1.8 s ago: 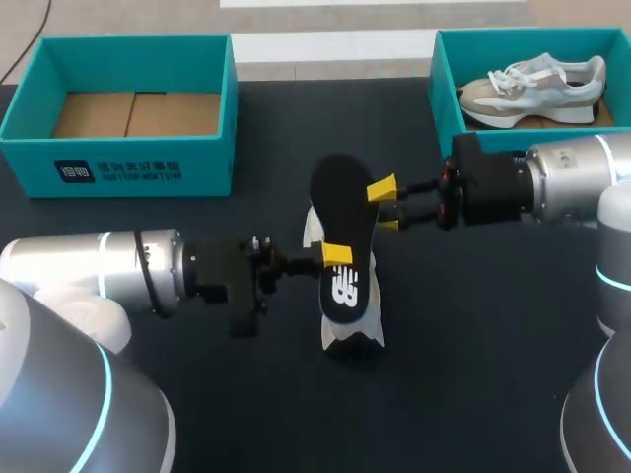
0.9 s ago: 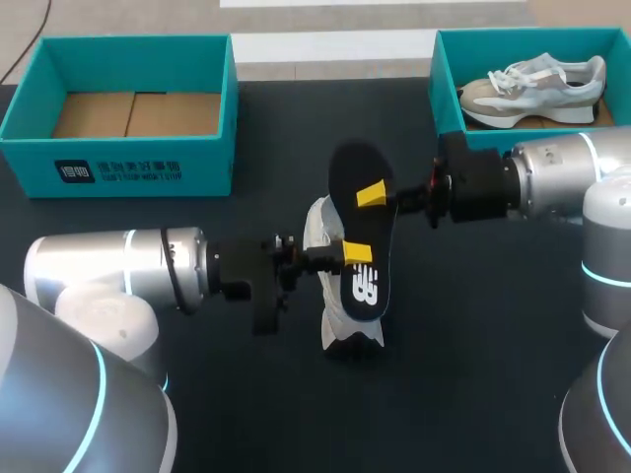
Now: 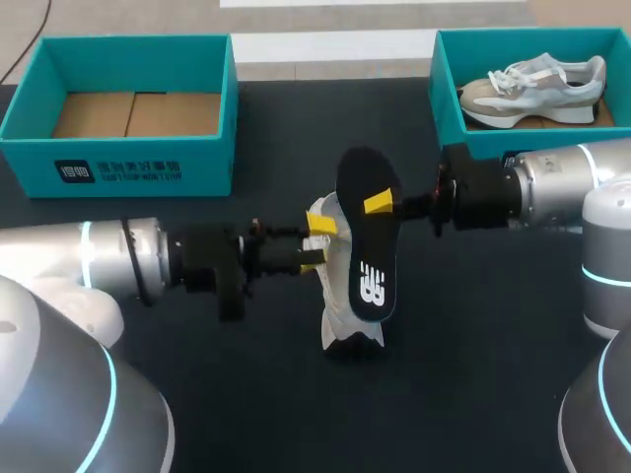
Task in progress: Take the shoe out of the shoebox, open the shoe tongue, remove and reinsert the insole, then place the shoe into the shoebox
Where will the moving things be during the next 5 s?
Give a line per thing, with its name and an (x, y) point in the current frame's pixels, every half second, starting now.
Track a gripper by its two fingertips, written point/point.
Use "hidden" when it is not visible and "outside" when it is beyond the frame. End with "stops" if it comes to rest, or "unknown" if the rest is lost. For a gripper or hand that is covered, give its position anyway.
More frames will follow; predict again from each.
black insole: (370, 232) (369, 242) (367, 245) (364, 245) (359, 248) (356, 250) stops
robot's left gripper: (332, 229)/(324, 257) (326, 197)/(300, 234) (336, 194)/(301, 228) (355, 181)/(308, 216) (369, 182)/(312, 209) (374, 185)/(312, 208) (367, 201)/(306, 215) (385, 204)/(322, 211) stops
robot's right gripper: (365, 214)/(365, 216) (364, 224)/(364, 226) (362, 228)/(362, 230) (358, 227)/(358, 229) (353, 232)/(353, 234) (348, 235)/(349, 236) stops

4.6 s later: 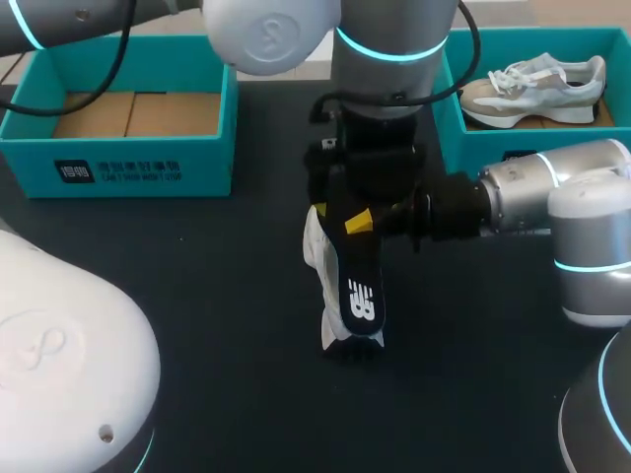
black insole: (355, 250) (354, 249) (355, 246) (357, 243) (361, 241) (365, 242) (368, 242) (373, 241) (377, 241) (377, 241) (367, 239)
robot's left gripper: (387, 204)/(326, 213) (387, 204)/(325, 213) (387, 204)/(325, 213) (394, 201)/(333, 212) (394, 188)/(335, 211) (363, 156)/(309, 191) (353, 156)/(305, 197) (342, 168)/(302, 208) (326, 163)/(304, 209) (324, 165)/(316, 212) (324, 180)/(320, 222)
robot's right gripper: (346, 234)/(346, 236) (345, 233)/(345, 235) (343, 226)/(343, 227) (346, 224)/(346, 225) (353, 222)/(353, 224) (359, 223)/(359, 225) (363, 222)/(363, 223) (365, 223)/(365, 224) (370, 215)/(370, 217) (369, 217)/(370, 218) (361, 219)/(361, 221)

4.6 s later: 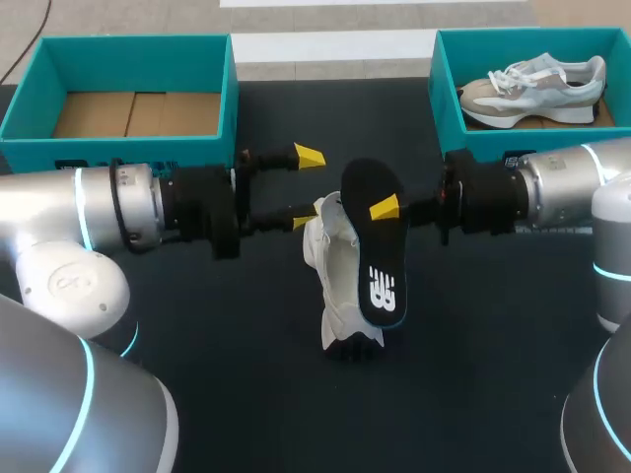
black insole: (377, 241) (365, 239) (353, 236) (350, 236) (350, 237) (350, 241) (336, 235) (319, 226) (316, 224) (317, 224) (309, 218)
robot's left gripper: (322, 165)/(317, 212) (325, 180)/(322, 222) (334, 191)/(334, 218) (344, 192)/(344, 204) (350, 198)/(350, 206) (351, 205)/(351, 208) (340, 206)/(340, 209) (324, 201)/(323, 205) (323, 200)/(323, 204) (323, 200)/(322, 204) (329, 209)/(329, 214)
robot's right gripper: (370, 220)/(370, 222) (358, 219)/(358, 221) (345, 216)/(345, 218) (344, 216)/(344, 218) (344, 217)/(344, 219) (347, 216)/(348, 223) (376, 220)/(385, 246) (386, 233)/(407, 235) (383, 234)/(407, 232) (405, 262)/(417, 233) (419, 263)/(416, 217)

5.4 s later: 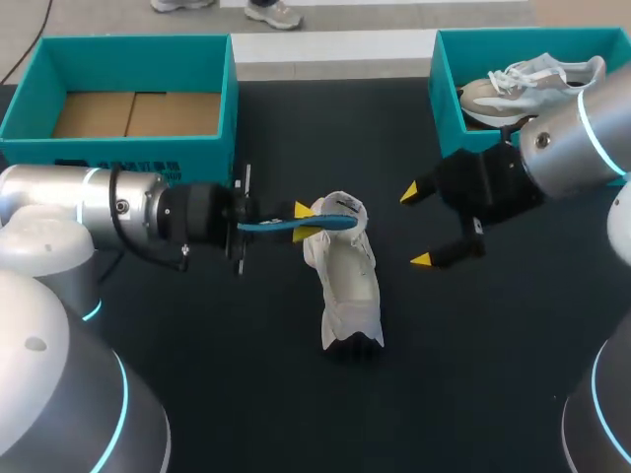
black insole: (302, 224) (303, 227) (307, 252) (314, 258) (321, 264) (327, 271) (332, 277) (338, 279) (345, 281) (350, 282) (353, 281)
robot's left gripper: (323, 225)/(323, 230) (324, 230)/(324, 235) (327, 255)/(327, 260) (334, 271)/(334, 276) (338, 272)/(338, 276) (340, 269)/(340, 274) (342, 278)/(342, 282) (350, 283)/(350, 287) (352, 284)/(352, 288) (353, 281)/(353, 285) (355, 279)/(355, 282)
robot's right gripper: (415, 264)/(406, 210) (417, 269)/(408, 216) (410, 289)/(401, 236) (402, 290)/(392, 239) (399, 296)/(386, 245) stops

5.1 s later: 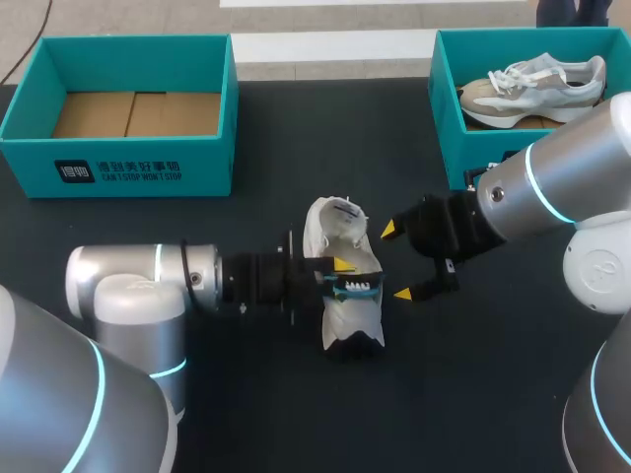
black insole: (353, 281) (353, 279) (351, 277) (350, 280) (350, 279) (348, 277) (348, 268) stops
robot's left gripper: (355, 274)/(355, 283) (357, 269)/(357, 282) (349, 279)/(349, 284) (345, 283)/(345, 287) (351, 272)/(350, 287) (348, 285)/(347, 289) (349, 281)/(349, 285) (353, 268)/(353, 288) (350, 280)/(349, 294) (350, 286)/(350, 289) (354, 271)/(354, 291)

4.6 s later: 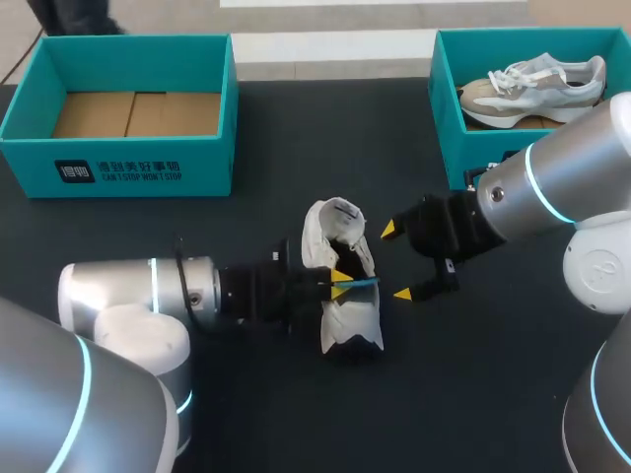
robot's left gripper: (351, 283)/(351, 286) (352, 273)/(352, 291) (346, 294)/(346, 296) (351, 282)/(351, 289) (351, 294)/(351, 297) (352, 290)/(352, 297) (343, 258)/(339, 305) (340, 230)/(322, 287) (341, 223)/(306, 271) (341, 227)/(300, 269) (339, 211)/(290, 245)
robot's right gripper: (399, 296)/(387, 245) (399, 296)/(387, 245) (399, 296)/(387, 245) (399, 296)/(387, 245) (399, 296)/(387, 245) (398, 296)/(387, 245) (398, 296)/(387, 245) (398, 296)/(387, 245) (405, 287)/(398, 236) (445, 266)/(434, 216) (485, 235)/(472, 183)

